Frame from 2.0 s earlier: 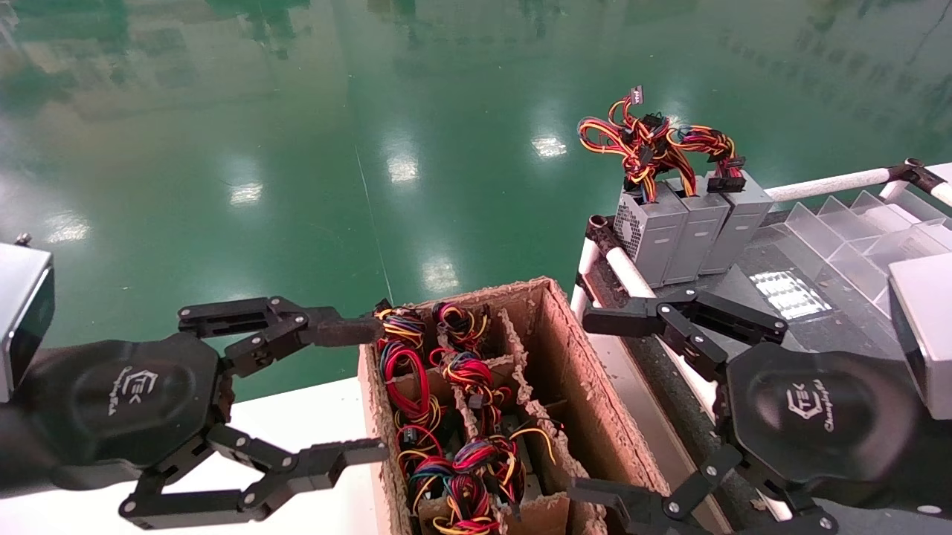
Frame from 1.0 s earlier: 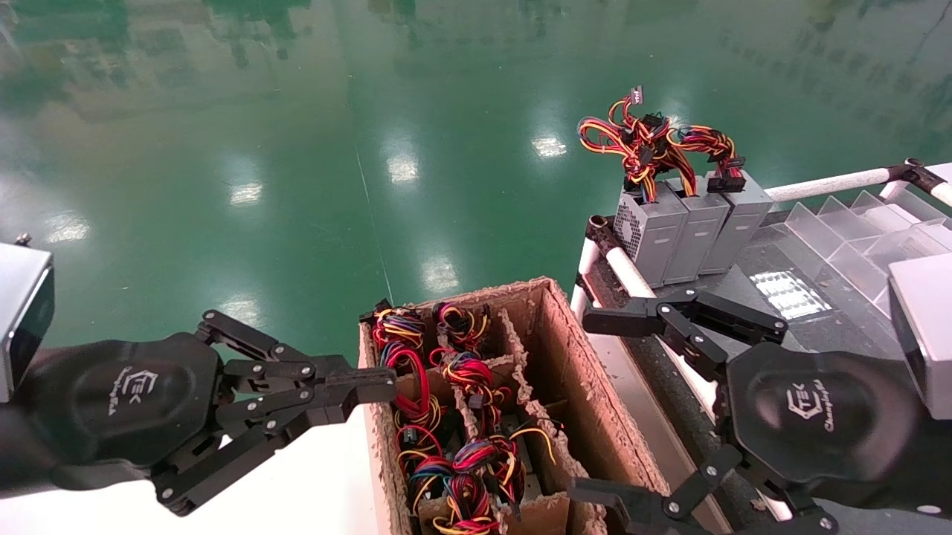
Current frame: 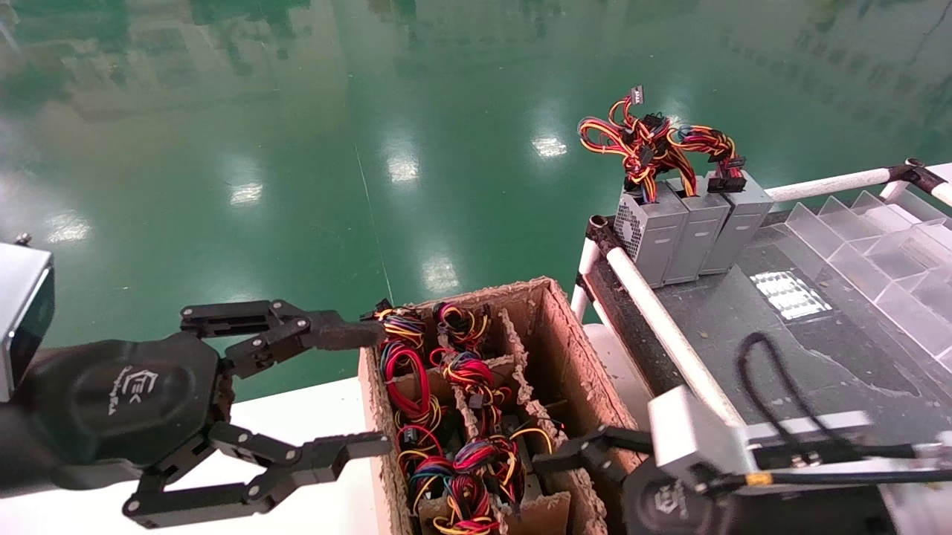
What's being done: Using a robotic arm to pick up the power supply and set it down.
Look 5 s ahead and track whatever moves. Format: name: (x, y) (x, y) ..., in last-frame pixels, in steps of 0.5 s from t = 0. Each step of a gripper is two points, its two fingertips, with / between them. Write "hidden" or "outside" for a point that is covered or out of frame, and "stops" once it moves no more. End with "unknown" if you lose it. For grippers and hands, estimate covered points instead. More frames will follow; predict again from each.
grey power supply with coloured cables: (470, 514) (470, 514) (470, 514) (470, 514) (470, 515) (468, 519) (461, 525) hidden (518, 464) (632, 322) (774, 311)
robot's left gripper: (389, 428)/(389, 349) (372, 464)/(375, 324) (362, 480)/(367, 315) stops
robot's right gripper: outside/(536, 480) outside/(472, 532) outside/(445, 487) outside/(451, 478) outside/(452, 501) outside/(451, 525) outside outside (481, 438)/(482, 426) (657, 210)/(657, 202) (847, 164)/(849, 158)

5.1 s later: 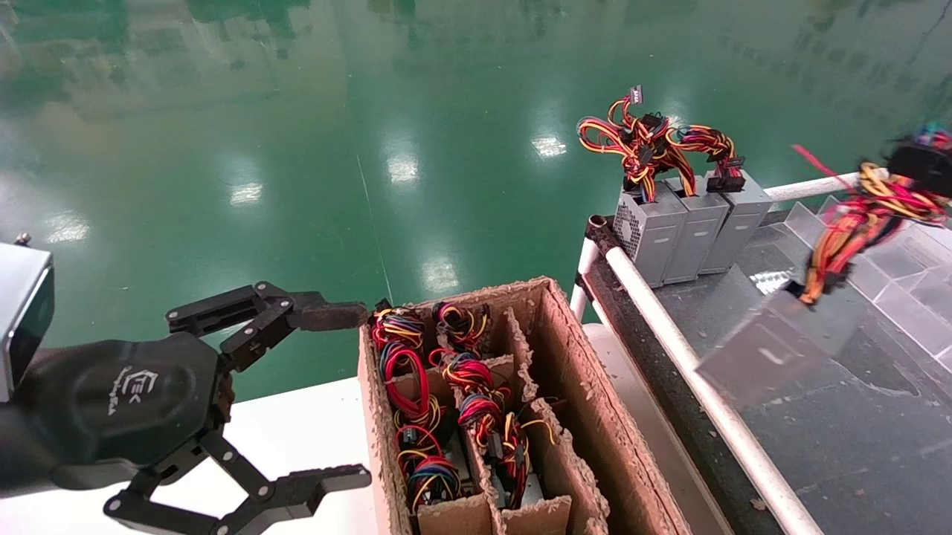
grey power supply with coloured cables: (803, 315) (836, 351) (800, 345) (764, 340) (736, 312) (710, 278) (688, 251) (685, 250) stops
robot's right gripper: (870, 174)/(873, 168) (887, 227)/(891, 223) (814, 245)/(818, 240) (763, 229)/(766, 224) (733, 195)/(736, 190) (708, 178)/(711, 173) (689, 148)/(692, 143) (685, 141)/(689, 136) (684, 138)/(692, 128) (695, 123)/(719, 97) (695, 105)/(735, 67)

